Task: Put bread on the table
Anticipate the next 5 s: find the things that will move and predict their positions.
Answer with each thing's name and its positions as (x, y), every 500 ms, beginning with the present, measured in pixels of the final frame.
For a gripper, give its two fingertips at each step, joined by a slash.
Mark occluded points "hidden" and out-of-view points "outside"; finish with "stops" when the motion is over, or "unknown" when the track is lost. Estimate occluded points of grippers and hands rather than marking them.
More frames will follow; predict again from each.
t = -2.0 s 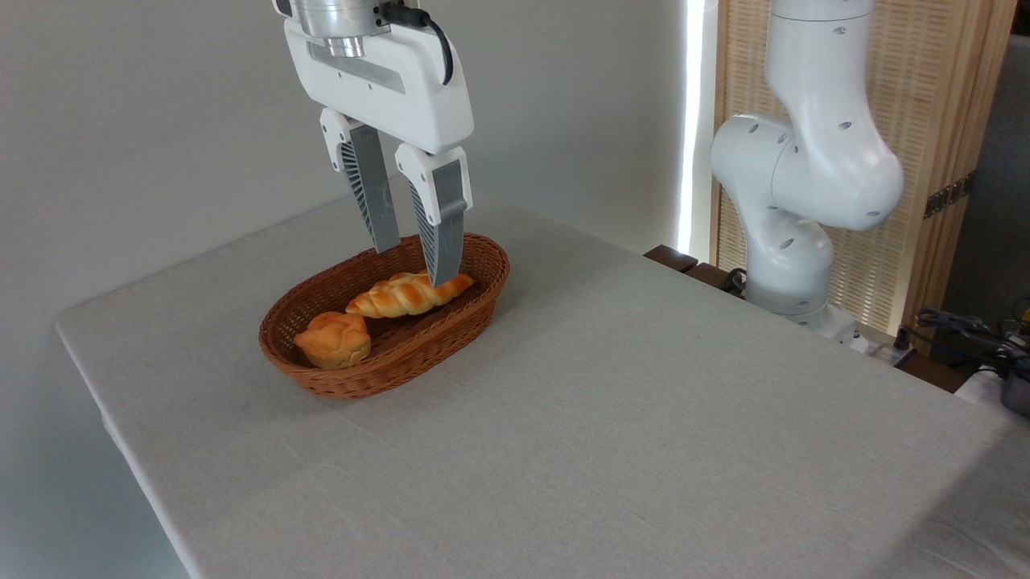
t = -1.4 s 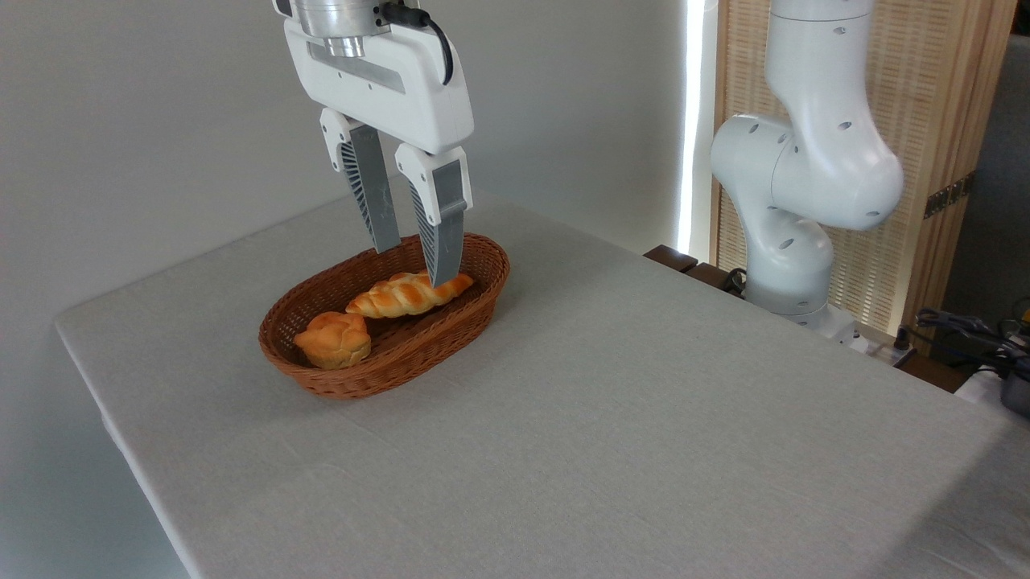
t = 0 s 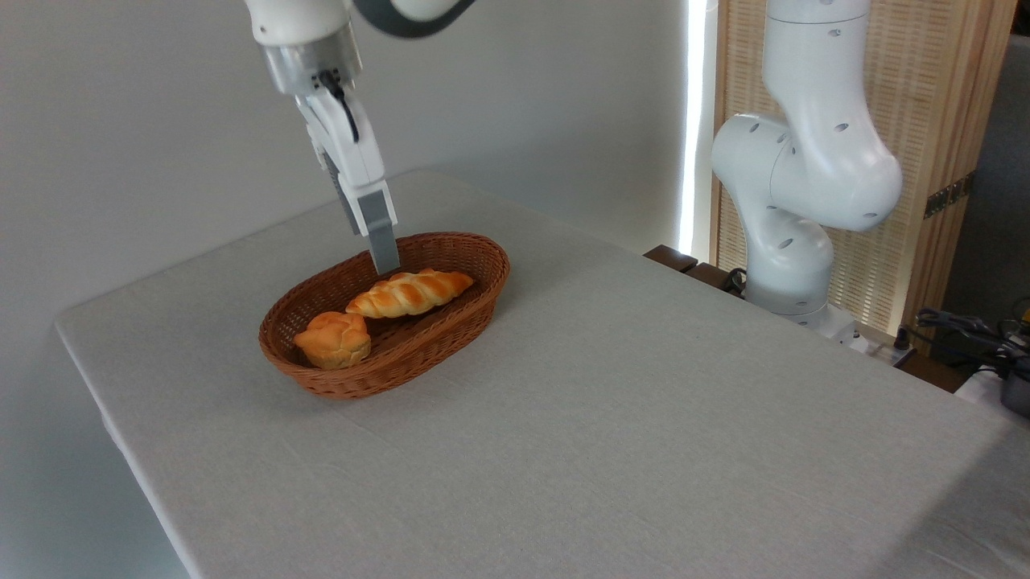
robot gripper: (365, 235)/(388, 272) (369, 249)/(385, 288) (380, 261)/(396, 298) (380, 266)/(395, 304) (381, 272)/(395, 310) (381, 278)/(394, 317) (386, 282)/(399, 320) (391, 286)/(405, 323) (396, 290)/(411, 325) stops

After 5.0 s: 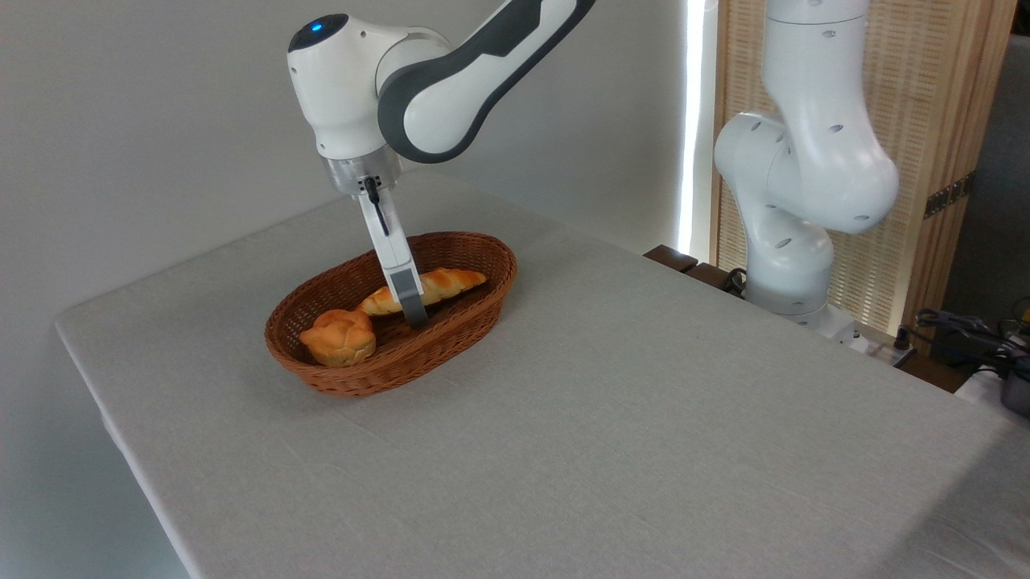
long braided bread: (420, 291) (425, 298) (394, 275) (374, 266) (362, 290) (389, 345) (415, 403) (434, 446) (433, 476) stops
robot gripper: (402, 293)/(418, 326) (406, 299)/(414, 318) (377, 270)/(385, 289) (354, 261)/(365, 278) (341, 283)/(355, 302) (369, 335)/(379, 357) (395, 394)/(405, 419) (415, 428)/(429, 459) (403, 399)/(432, 451) (384, 343)/(426, 388) (365, 288)/(421, 326)

